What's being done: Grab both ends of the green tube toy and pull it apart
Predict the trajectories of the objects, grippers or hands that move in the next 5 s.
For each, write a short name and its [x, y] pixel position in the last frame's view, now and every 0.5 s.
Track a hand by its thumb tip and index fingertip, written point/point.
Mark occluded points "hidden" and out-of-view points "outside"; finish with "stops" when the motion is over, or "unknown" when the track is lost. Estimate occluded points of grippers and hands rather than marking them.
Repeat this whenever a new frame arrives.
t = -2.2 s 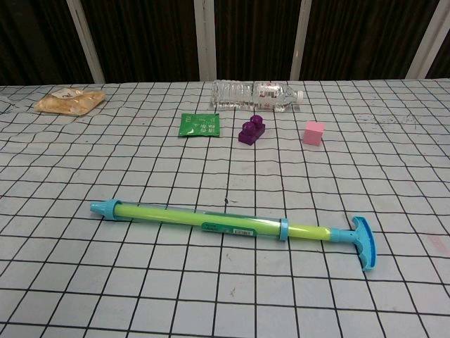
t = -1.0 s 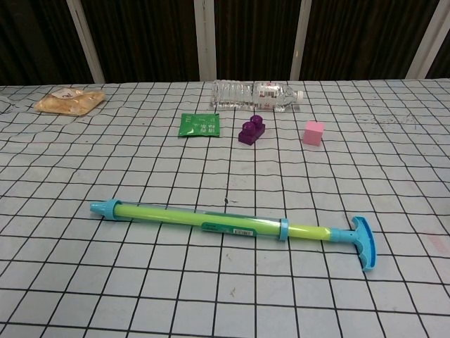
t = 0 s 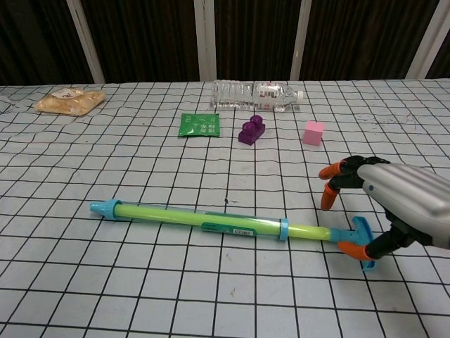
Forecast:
green and blue tube toy: [235, 225] [235, 225] [235, 225] [237, 224] [238, 222] [237, 218] [232, 215] [234, 216] [236, 216] [240, 216] [244, 216]
left robot hand: outside outside outside outside outside outside [37, 190]/[44, 154] [70, 203]/[72, 172] [103, 218]/[103, 190] [121, 229]/[122, 200] [130, 226]/[126, 204]
right robot hand: [338, 244]/[325, 209] [330, 244]/[321, 214] [332, 246]/[327, 224] [335, 243]/[332, 225] [338, 236]/[336, 221] [338, 226]/[336, 213] [334, 222]/[331, 208] [335, 223]/[333, 209] [338, 224]/[336, 210] [341, 224]/[339, 211] [345, 225]/[343, 211]

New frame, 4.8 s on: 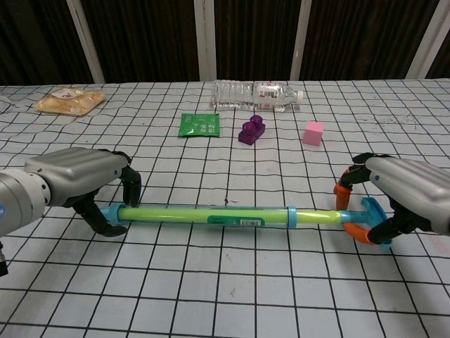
green and blue tube toy: [243, 216] [245, 215] [233, 206] [220, 196] [214, 185] [219, 176] [226, 174] [229, 173] [232, 194] [234, 203] [234, 204]
left robot hand: [127, 230]/[127, 204] [133, 222]/[125, 204] [117, 213]/[108, 195] [83, 205]/[75, 187] [48, 197]/[40, 180] [32, 190]/[23, 173] [29, 190]/[20, 173] [30, 189]/[20, 171] [25, 201]/[36, 161] [17, 208]/[40, 150] outside
right robot hand: [344, 225]/[342, 211] [346, 225]/[344, 211] [350, 214]/[347, 201] [362, 202]/[358, 190] [383, 188]/[380, 176] [412, 177]/[408, 165] [429, 175]/[425, 163] [432, 175]/[429, 163] [441, 177]/[427, 154] outside outside

